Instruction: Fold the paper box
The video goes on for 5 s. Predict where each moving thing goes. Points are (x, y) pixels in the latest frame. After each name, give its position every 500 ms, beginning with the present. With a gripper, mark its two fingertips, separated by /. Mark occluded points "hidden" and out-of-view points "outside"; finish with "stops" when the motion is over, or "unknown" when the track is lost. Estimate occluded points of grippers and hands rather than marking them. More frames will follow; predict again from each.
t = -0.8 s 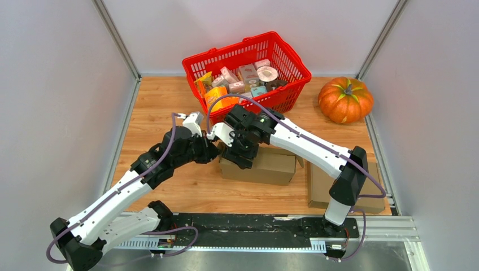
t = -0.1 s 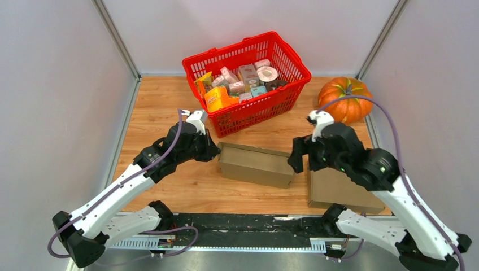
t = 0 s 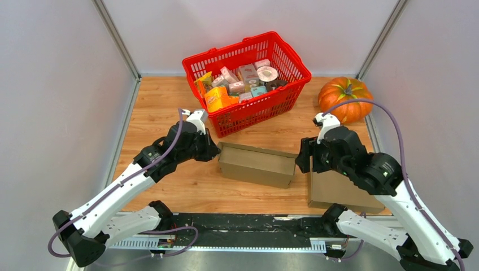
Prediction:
brown cardboard box: (257, 165) (257, 164) (257, 164) (257, 165) (257, 165) (256, 168) (255, 171) (255, 171) (256, 171) (256, 172) (254, 175)
robot's left gripper: (220, 151)/(220, 151) (220, 151)/(220, 151) (220, 151)/(220, 151) (221, 156)/(221, 156) (221, 156)/(221, 156) (218, 158)/(220, 158) (218, 148)/(219, 148) (230, 162)/(230, 162) (231, 162)/(231, 162) (230, 165)/(230, 165) (227, 178)/(228, 178)
robot's right gripper: (296, 161)/(312, 157) (299, 161)/(299, 161) (295, 160)/(295, 160) (294, 162)/(295, 162) (295, 150)/(310, 158) (290, 152)/(294, 155) (288, 153)/(292, 155) (287, 156)/(298, 160) (285, 163)/(286, 163) (286, 162)/(286, 162) (286, 179)/(288, 180)

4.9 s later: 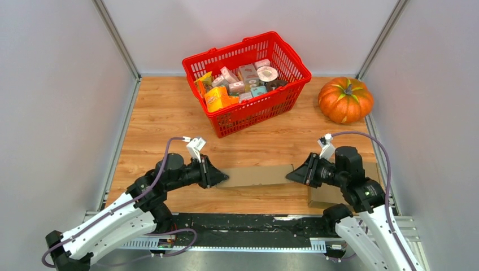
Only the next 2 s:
brown cardboard box: (254, 176) (249, 171) (248, 169) (258, 175) (266, 183)
robot's left gripper: (227, 176)/(228, 176) (211, 198)/(220, 199) (208, 164)/(222, 161) (230, 179)/(237, 179) (208, 172)/(223, 171)
robot's right gripper: (287, 176)/(289, 177) (285, 186)/(295, 191) (275, 163)/(291, 169) (283, 171)/(297, 175) (290, 158)/(311, 163)

